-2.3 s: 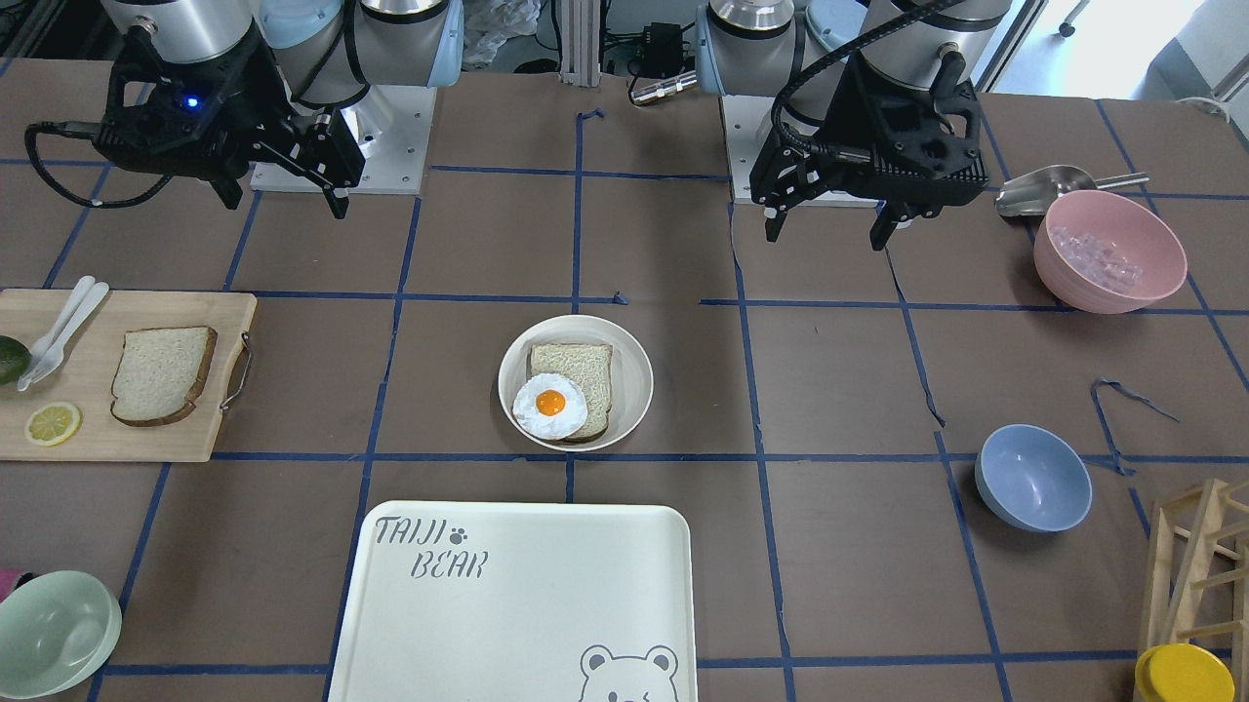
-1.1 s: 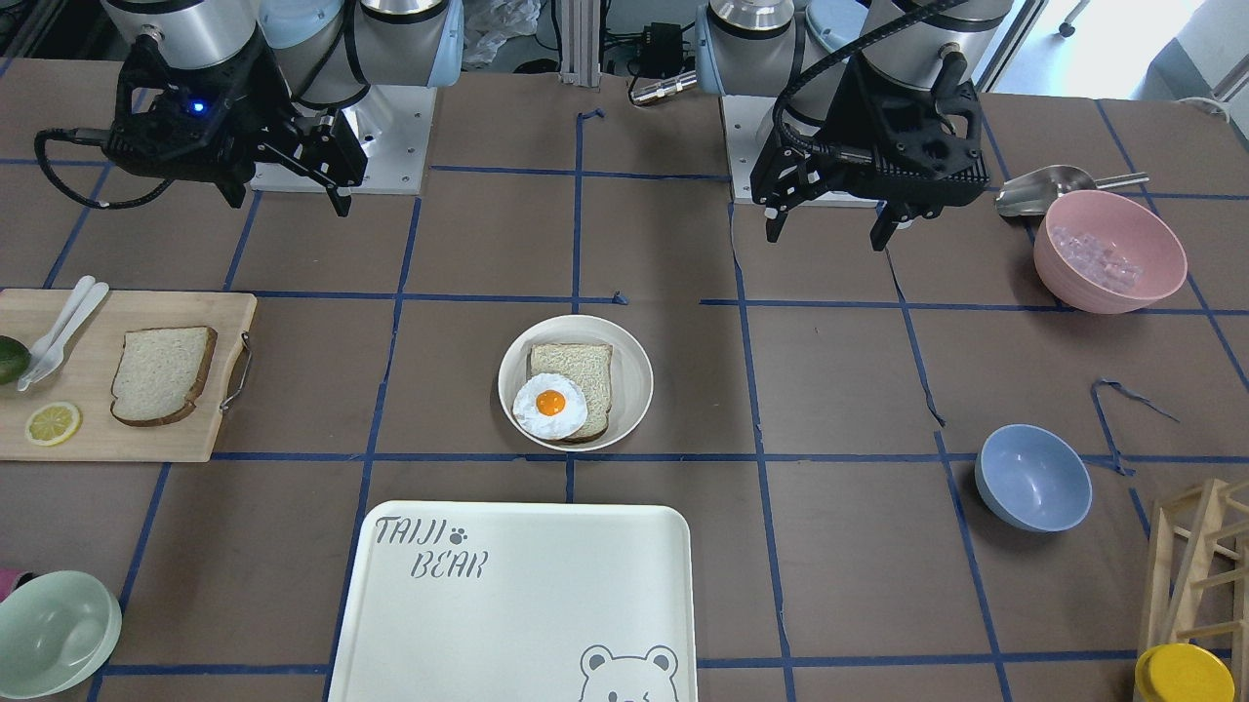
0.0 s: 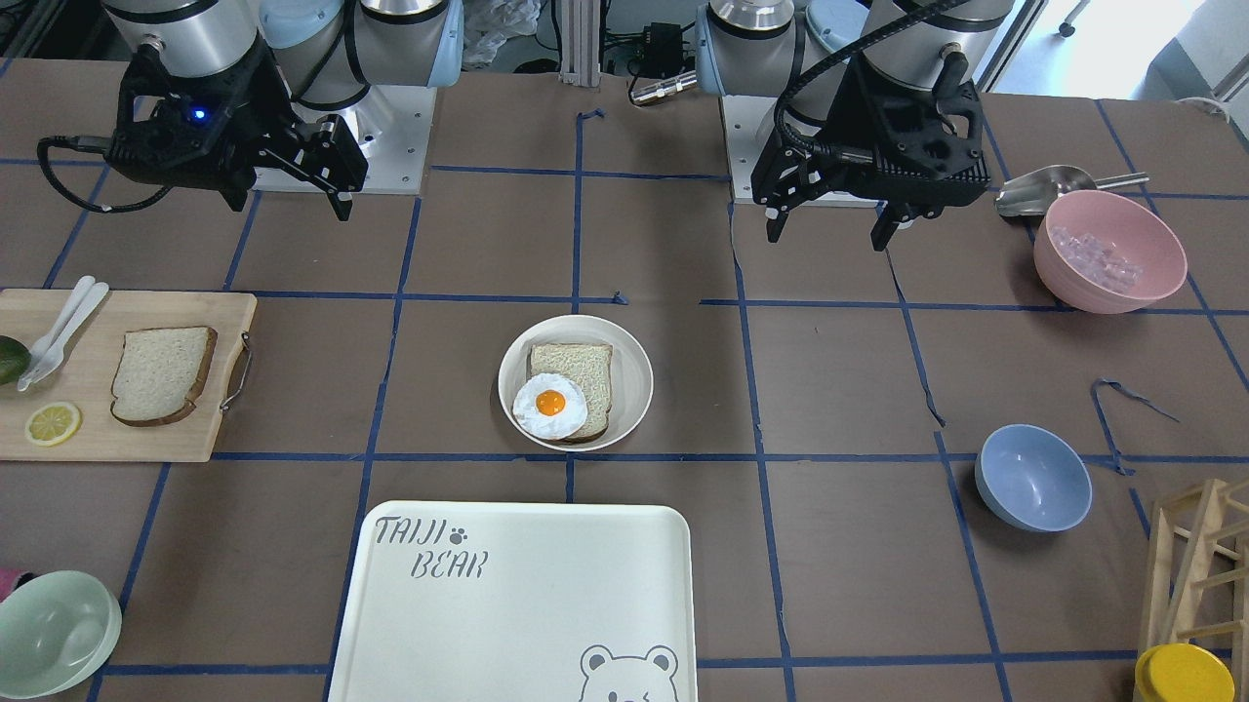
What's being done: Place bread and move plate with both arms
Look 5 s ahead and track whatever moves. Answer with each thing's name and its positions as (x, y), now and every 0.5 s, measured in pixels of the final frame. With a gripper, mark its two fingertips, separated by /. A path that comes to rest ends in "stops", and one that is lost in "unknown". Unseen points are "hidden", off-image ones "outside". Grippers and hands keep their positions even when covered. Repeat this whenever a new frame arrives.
robot's right gripper: (343, 215)/(247, 206) (338, 220)/(242, 211) (334, 224)/(238, 213) (315, 231)/(221, 218) (286, 256)/(196, 238) (231, 298)/(161, 274) (215, 363)/(158, 338) (207, 386)/(157, 362) (202, 402)/(152, 379) (191, 409)/(145, 386) (192, 410)/(151, 389)

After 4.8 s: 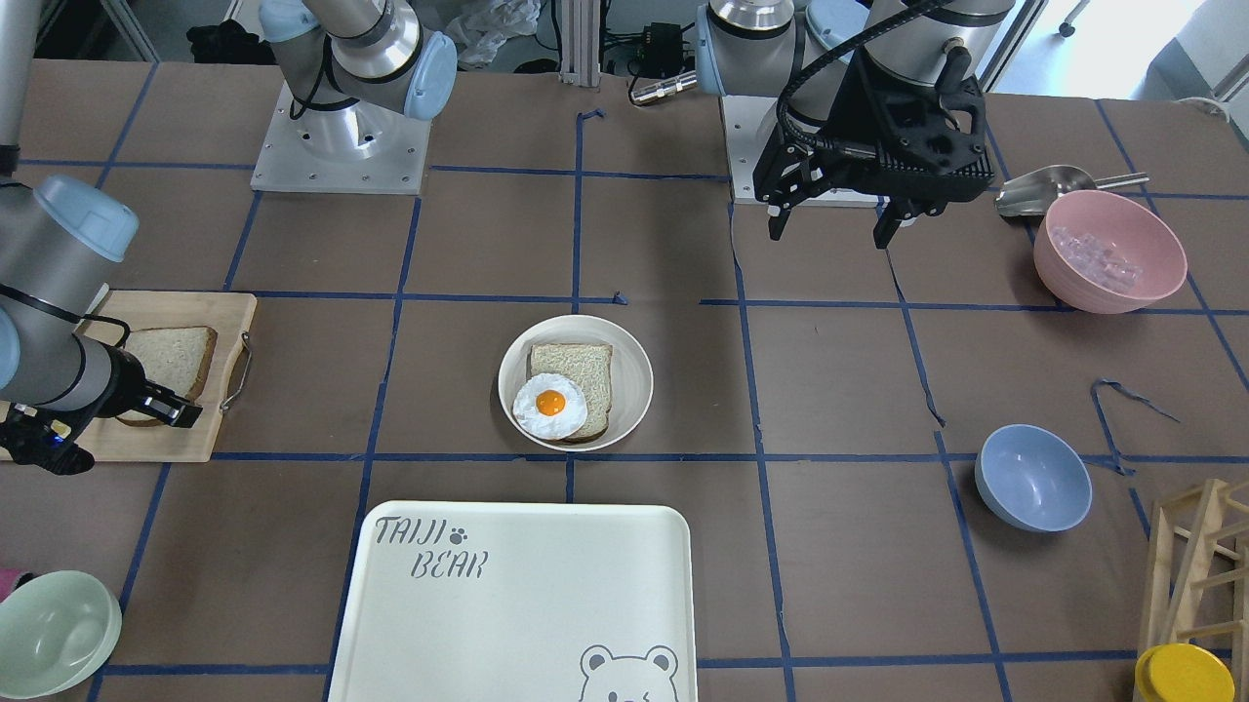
bread slice with dark crust: (162, 374) (158, 371) (159, 367) (226, 347) (294, 328) (375, 323) (487, 352) (560, 372) (564, 376) stops
robot's right gripper: (192, 410)/(149, 388) (184, 407)/(159, 395) (173, 393)/(169, 391) (159, 360)/(155, 358) (203, 339)/(200, 337) (398, 342)/(395, 340) (535, 379)/(532, 376) (565, 386)/(563, 384) (565, 388)/(562, 386) (568, 392)/(561, 386) (586, 411)/(537, 370)

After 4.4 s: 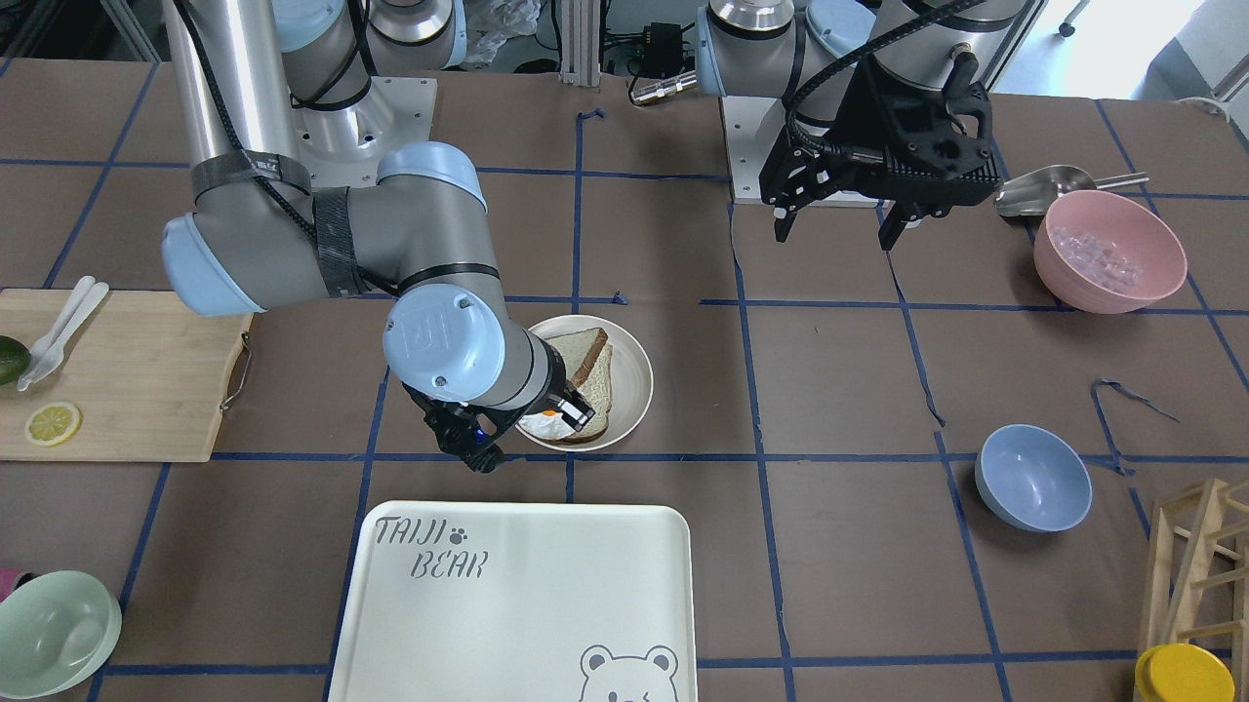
bread slice with dark crust: (564, 376) (564, 382) (564, 388) (564, 388) (564, 388) (564, 388) (567, 389) (579, 391) (582, 406) (583, 423) (577, 455)
round white plate: (576, 382) (576, 382) (576, 382) (576, 382) (576, 382) (576, 382) (577, 382) (581, 382) (582, 396) (582, 412) (575, 443)
square pale bread slice: (570, 388) (570, 388) (570, 388) (570, 388) (570, 388) (570, 388) (571, 388) (577, 388) (578, 401) (579, 417) (574, 446)
fried egg: (550, 406) hidden hidden hidden hidden hidden hidden (556, 400) (556, 415) (555, 434) (547, 467)
robot's left gripper: (877, 243)/(782, 237) (868, 244)/(774, 237) (848, 254)/(759, 249) (778, 300)/(704, 297) (723, 338)/(658, 341) (691, 362)/(632, 367) (660, 375)/(640, 376) (653, 383)/(646, 383) (650, 389)/(646, 390) (650, 392)/(647, 392) (657, 427)/(654, 427)
robot's right gripper: (567, 391)/(562, 387) (585, 409)/(543, 374) (556, 393)/(488, 356) (490, 286)/(404, 272) (393, 247)/(298, 247) (338, 225)/(239, 229) (326, 233)/(227, 230) (327, 233)/(229, 224) (327, 227)/(229, 217) stops

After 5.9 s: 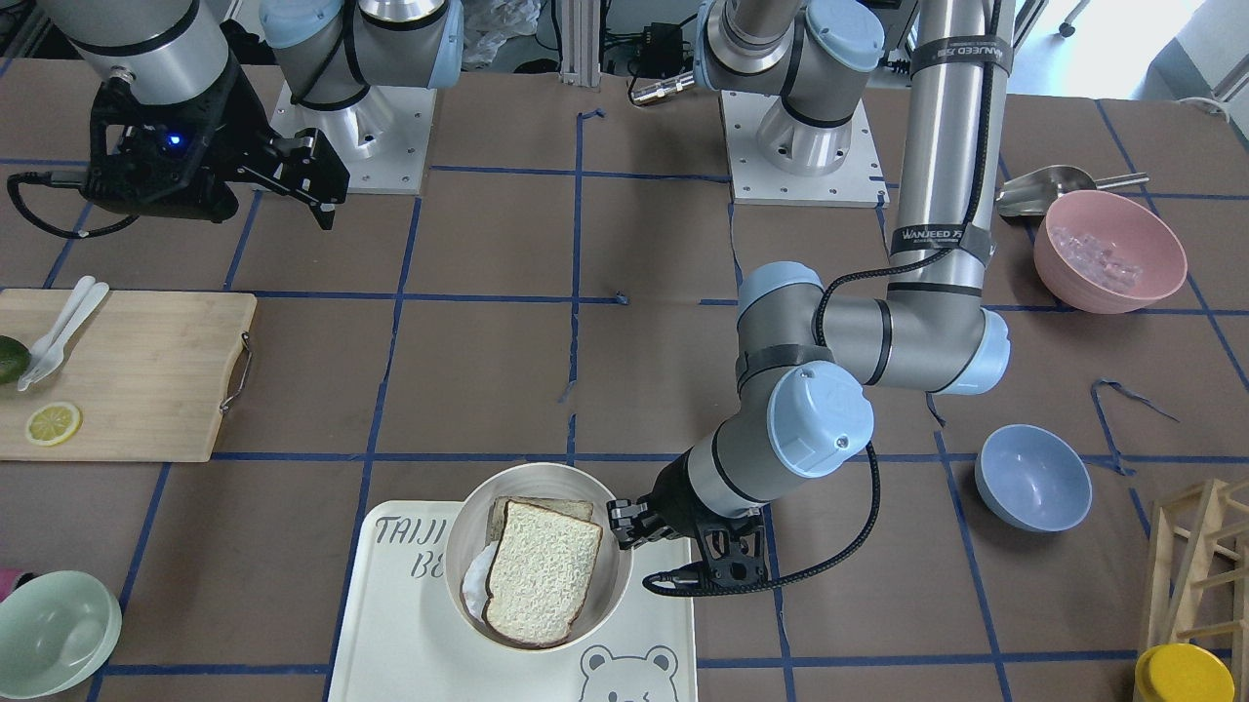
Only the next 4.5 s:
bread slice with dark crust: (541, 571) (537, 584) (535, 596) (534, 607) stops
round white plate: (539, 556) (535, 569) (532, 580) (530, 590) stops
square pale bread slice: (539, 556) (535, 569) (532, 580) (530, 590) stops
fried egg: (507, 581) (505, 594) (503, 606) (503, 615) stops
robot's left gripper: (625, 542)/(622, 542) (617, 565)/(614, 565) (616, 568)/(613, 568) (614, 583)/(611, 584) (628, 587)/(602, 588) (656, 542)/(586, 544) (704, 422)/(628, 421) (770, 326)/(685, 323) (812, 290)/(716, 286) (837, 272)/(738, 268)

